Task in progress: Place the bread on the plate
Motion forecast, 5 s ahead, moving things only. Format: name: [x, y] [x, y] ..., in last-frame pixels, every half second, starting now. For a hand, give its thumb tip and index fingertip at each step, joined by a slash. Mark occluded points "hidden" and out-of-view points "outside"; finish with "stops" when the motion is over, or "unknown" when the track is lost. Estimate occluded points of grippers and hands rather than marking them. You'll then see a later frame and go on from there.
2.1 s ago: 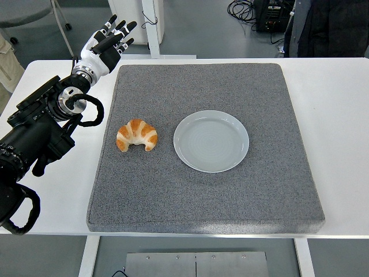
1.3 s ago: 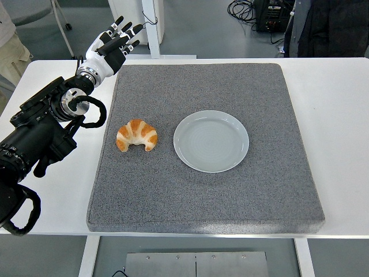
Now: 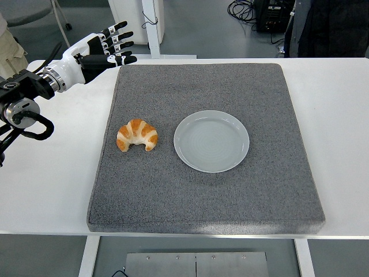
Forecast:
croissant: [137, 134] [137, 134] [137, 134] [137, 134] [137, 134] [137, 134] [137, 134] [137, 134] [137, 134] [137, 130] [139, 123]
black and white robot hand: [135, 59]/[126, 23] [131, 96]/[133, 46] [125, 113]/[134, 58] [125, 139]/[142, 84] [125, 154]/[144, 101] [124, 149]/[138, 98] [132, 156]/[146, 106] [133, 150]/[146, 101] [137, 147]/[148, 99] [141, 142]/[152, 114] [143, 134]/[153, 111]

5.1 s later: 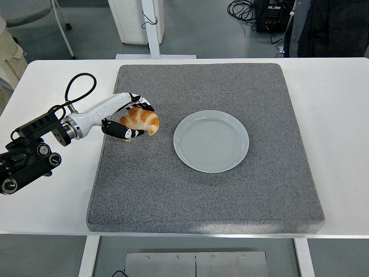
croissant: [140, 122] [134, 90] [138, 68] [145, 42] [181, 55] [213, 75] [237, 102] [235, 126] [223, 136] [215, 141] [211, 144]
black and white robot hand: [144, 132]/[153, 110] [139, 101]/[149, 78] [144, 80]/[154, 55] [151, 55]/[164, 29] [183, 70]/[200, 45] [214, 89]/[234, 67] [236, 115]/[259, 96] [233, 137]/[255, 122] [222, 147]/[242, 133] [215, 152]/[234, 138] [212, 155]/[231, 140]

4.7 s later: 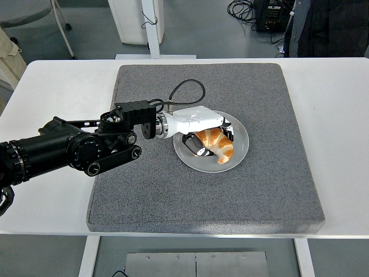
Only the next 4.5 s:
black and white robot hand: [213, 154]/[232, 140] [211, 155]/[230, 141] [209, 156]/[239, 126] [204, 153]/[241, 111] [207, 119]/[241, 67] [206, 64]/[210, 0] [176, 38]/[161, 0] [155, 27]/[131, 0] [145, 26]/[120, 7] [146, 41]/[128, 37]

